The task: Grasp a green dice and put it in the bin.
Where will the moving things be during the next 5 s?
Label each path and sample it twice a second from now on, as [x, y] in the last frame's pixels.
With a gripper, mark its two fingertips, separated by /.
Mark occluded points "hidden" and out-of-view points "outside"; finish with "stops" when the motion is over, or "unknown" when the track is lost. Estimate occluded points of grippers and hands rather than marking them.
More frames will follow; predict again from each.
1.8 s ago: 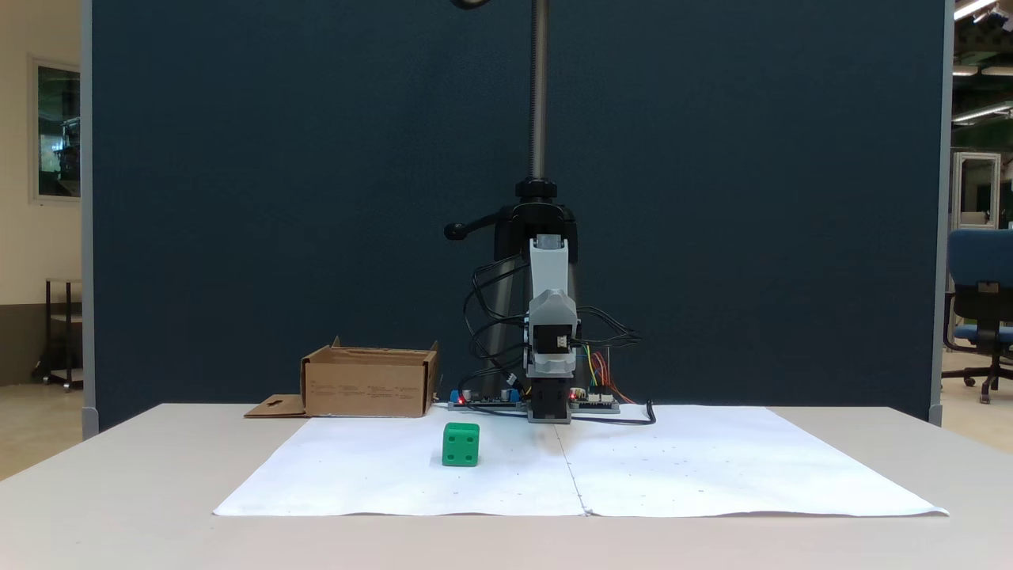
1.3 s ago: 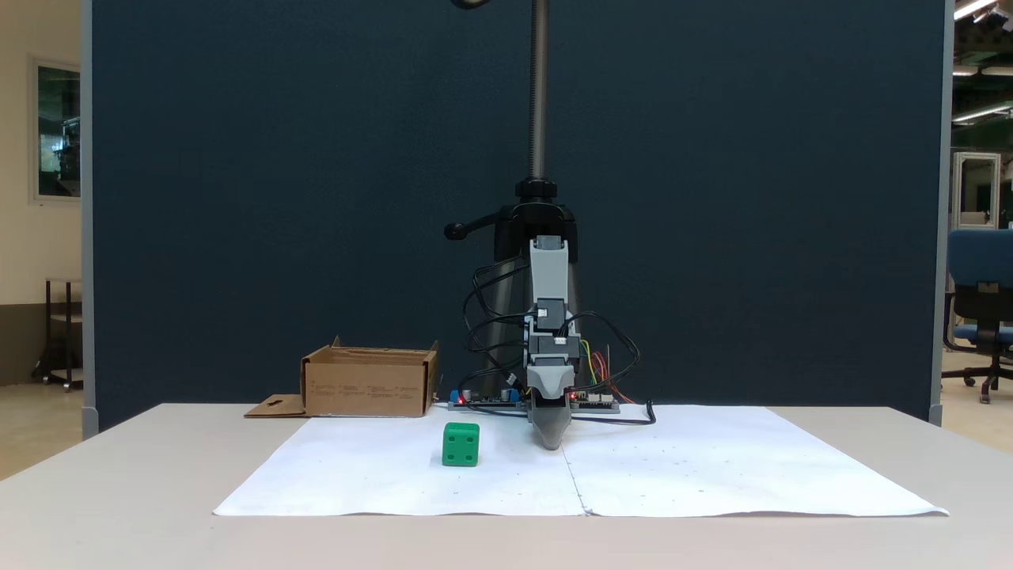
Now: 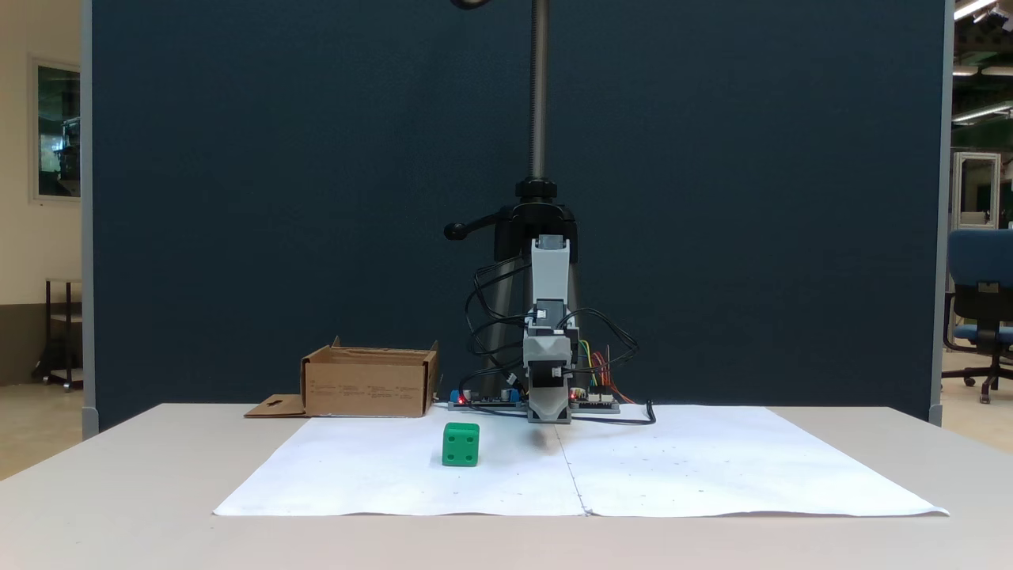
gripper: [554, 339]/[556, 389] [543, 298]/[547, 351] [556, 229]/[558, 281] [515, 332]/[527, 348] [481, 346]/[489, 355] [451, 381]/[461, 385] [437, 415]/[448, 416] [450, 430]/[456, 428] [455, 439]/[459, 436] [452, 456]/[457, 451] [439, 467]/[447, 461]

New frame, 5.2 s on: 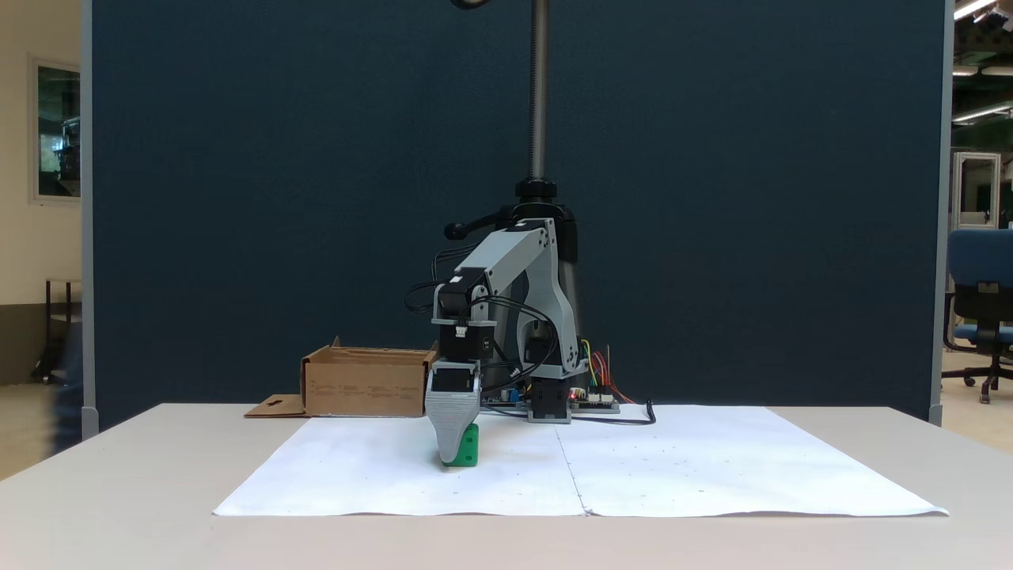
green dice: [461, 445] [461, 445] [461, 445] [461, 445] [461, 445] [424, 403] [379, 350] [344, 303] [345, 314] hidden hidden
gripper: [438, 468]/[445, 462] [443, 471]/[449, 465] [440, 472]/[446, 467] [446, 476]/[450, 471] [453, 477]/[455, 473] [452, 478]/[454, 473] [368, 374]/[376, 385] [300, 275]/[315, 293] [314, 322]/[329, 335] [309, 350]/[343, 365] [282, 235]/[303, 271]

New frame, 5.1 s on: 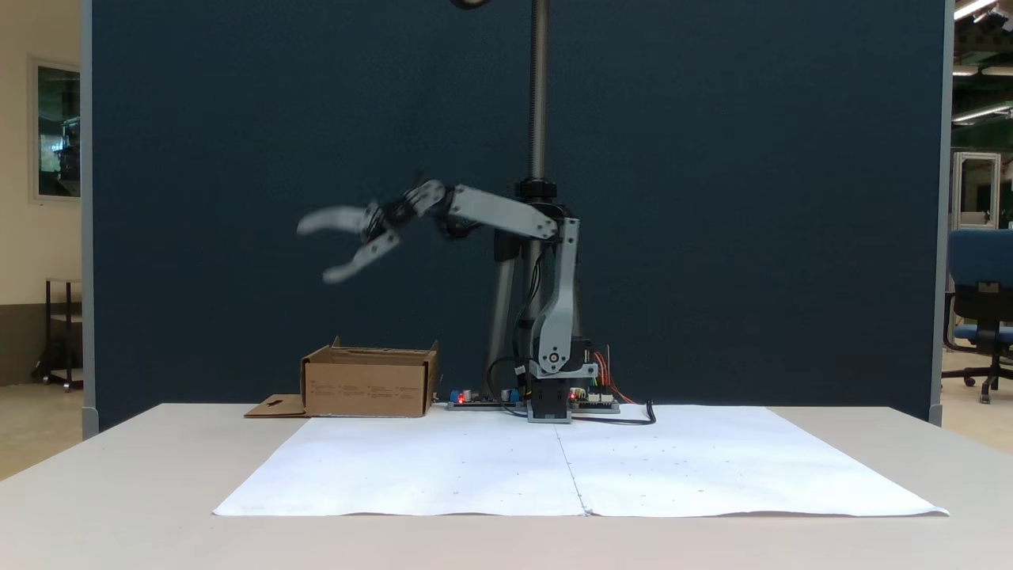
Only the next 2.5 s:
gripper: [291, 200]/[307, 240] [388, 159]/[407, 214] [569, 327]/[574, 366] [571, 383]/[569, 420] [570, 336]/[569, 385] [569, 280]/[569, 333]

